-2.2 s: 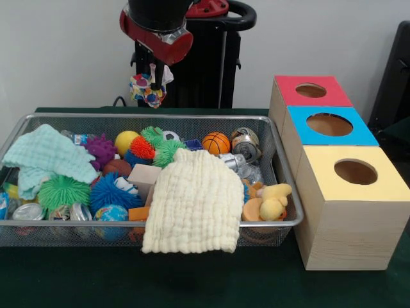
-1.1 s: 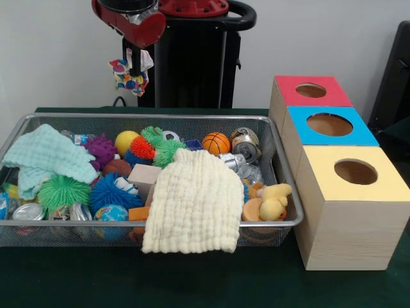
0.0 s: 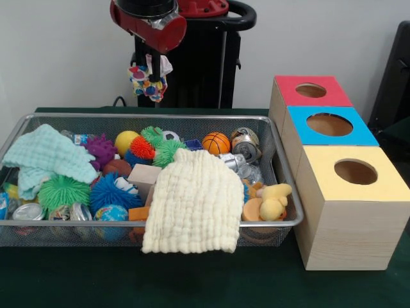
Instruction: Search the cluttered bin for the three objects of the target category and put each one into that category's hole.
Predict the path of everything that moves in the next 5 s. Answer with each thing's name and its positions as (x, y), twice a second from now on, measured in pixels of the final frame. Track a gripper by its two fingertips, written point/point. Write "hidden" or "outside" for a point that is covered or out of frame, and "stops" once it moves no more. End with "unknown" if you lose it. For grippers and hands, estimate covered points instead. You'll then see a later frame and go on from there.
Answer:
crumpled multicolored paper: (149, 80) (169, 83) (190, 85) (214, 92) (235, 102) (250, 112) (260, 121) (270, 126) (279, 129) (288, 129) (297, 130)
gripper: (147, 75)/(147, 75) (165, 76)/(165, 76) (188, 79)/(188, 79) (215, 85)/(215, 85) (238, 95)/(238, 95) (252, 107)/(252, 107) (264, 115)/(264, 115) (272, 121)/(272, 121) (281, 124)/(281, 124) (291, 124)/(291, 124) (299, 126)/(299, 126)

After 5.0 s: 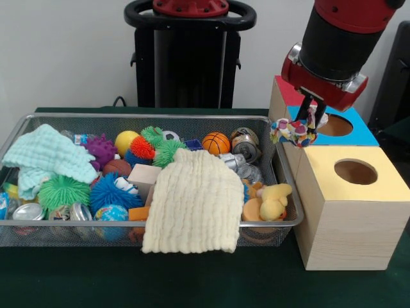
crumpled multicolored paper: (297, 130) (301, 130) (310, 128) (318, 130) (320, 133) (323, 138) (328, 143) (340, 152) (347, 158) (349, 159) (355, 157)
gripper: (299, 126)/(299, 126) (303, 125)/(303, 125) (311, 123)/(311, 123) (323, 124)/(323, 124) (322, 130)/(322, 130) (323, 135)/(323, 135) (327, 148)/(327, 148) (339, 161)/(339, 161) (346, 168)/(346, 168) (349, 167)/(349, 167) (361, 164)/(361, 164)

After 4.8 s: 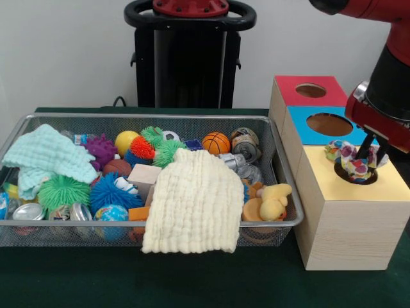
crumpled multicolored paper: (354, 159) (356, 155) (356, 154) (357, 156) (356, 160) (356, 163) (356, 164) (352, 165) (351, 166) (352, 168) (354, 173)
gripper: (355, 165)/(355, 165) (362, 161)/(362, 161) (359, 156)/(359, 156) (360, 158)/(360, 158) (358, 164)/(358, 164) (357, 169)/(357, 169) (357, 172)/(357, 172) (353, 175)/(353, 175) (345, 179)/(345, 179) (347, 183)/(347, 183) (353, 187)/(353, 187)

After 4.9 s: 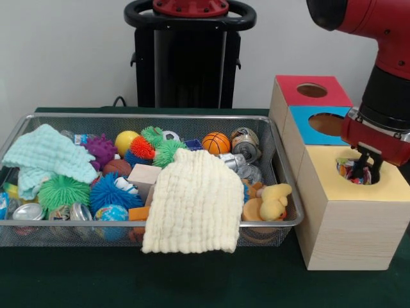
crumpled multicolored paper: (354, 171) (357, 178) (356, 181) (354, 182) (354, 182) (354, 182) hidden hidden hidden hidden hidden
gripper: (353, 187)/(353, 187) (350, 191)/(350, 191) (345, 194)/(345, 194) (343, 195)/(343, 195) (343, 195)/(343, 195) (343, 195)/(343, 195) (343, 195)/(343, 195) (351, 200)/(336, 193) (351, 200)/(336, 193) (351, 200)/(336, 193) (348, 199)/(338, 194)

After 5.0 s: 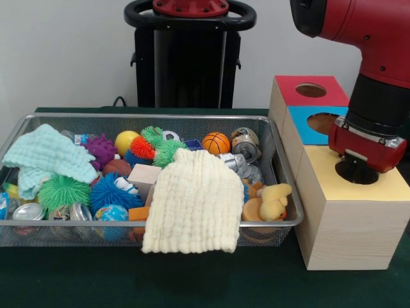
gripper: (348, 199)/(338, 194) (341, 197)/(341, 197) (341, 197)/(341, 197) (340, 195)/(340, 195) (338, 195)/(338, 195) stops

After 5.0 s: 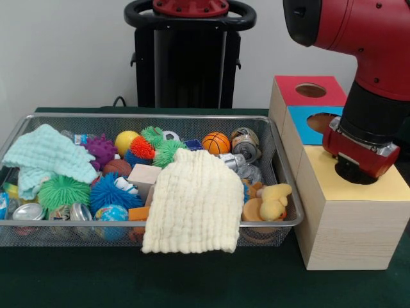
gripper: (335, 195)/(335, 195) (329, 194)/(329, 194) (330, 193)/(330, 193) (340, 194)/(340, 194) (341, 195)/(341, 195) (338, 192)/(338, 192) (337, 188)/(337, 188) (338, 186)/(338, 186) (343, 184)/(343, 184) (350, 181)/(350, 181) (356, 177)/(356, 177)

